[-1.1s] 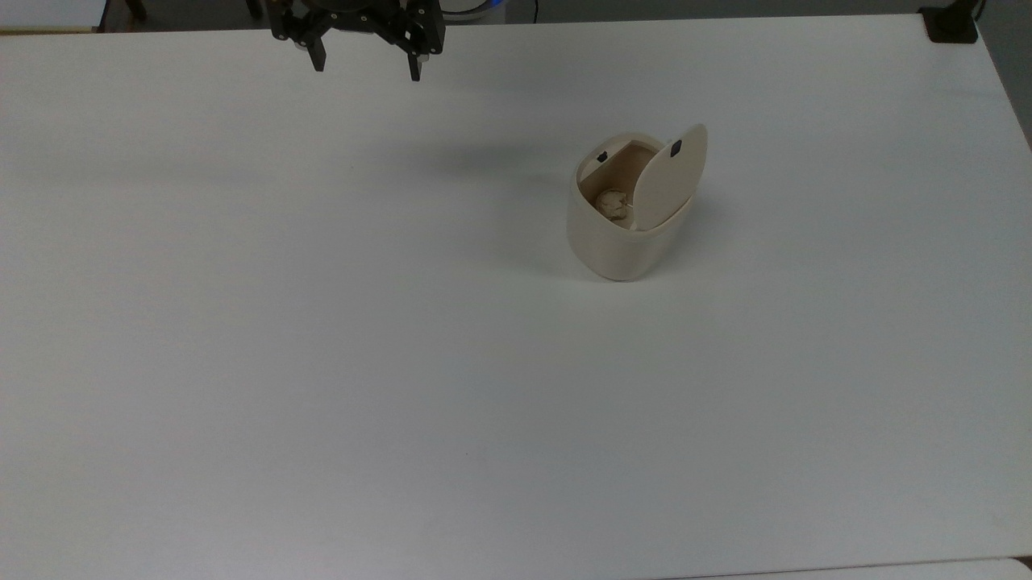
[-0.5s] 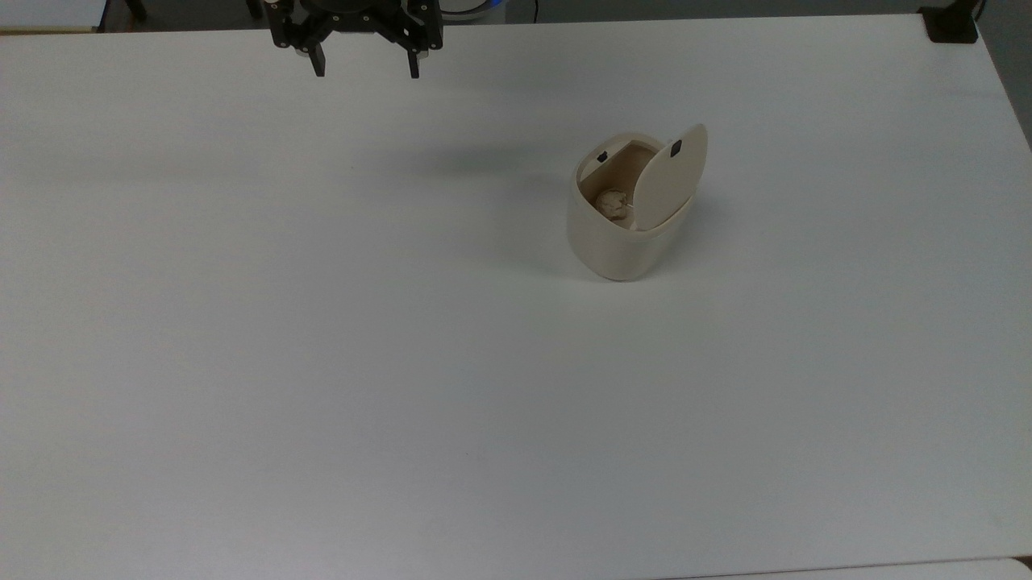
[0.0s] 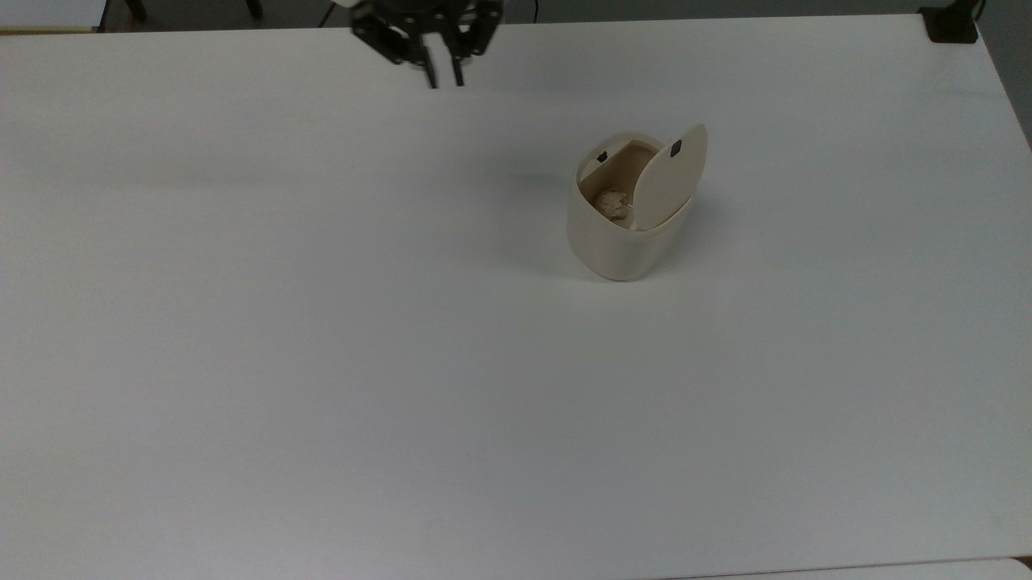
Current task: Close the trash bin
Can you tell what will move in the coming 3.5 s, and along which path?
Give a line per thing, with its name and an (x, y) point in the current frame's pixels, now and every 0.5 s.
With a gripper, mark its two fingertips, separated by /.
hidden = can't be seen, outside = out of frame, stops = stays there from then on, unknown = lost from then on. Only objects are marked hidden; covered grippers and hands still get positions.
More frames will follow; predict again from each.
beige trash bin lid: (669, 179) (669, 179) (669, 179) (662, 176) (637, 184) stops
gripper: (435, 83)/(461, 80) (622, 162)/(623, 162) (717, 186)/(718, 186) (674, 161)/(674, 160) (613, 172)/(614, 171) stops

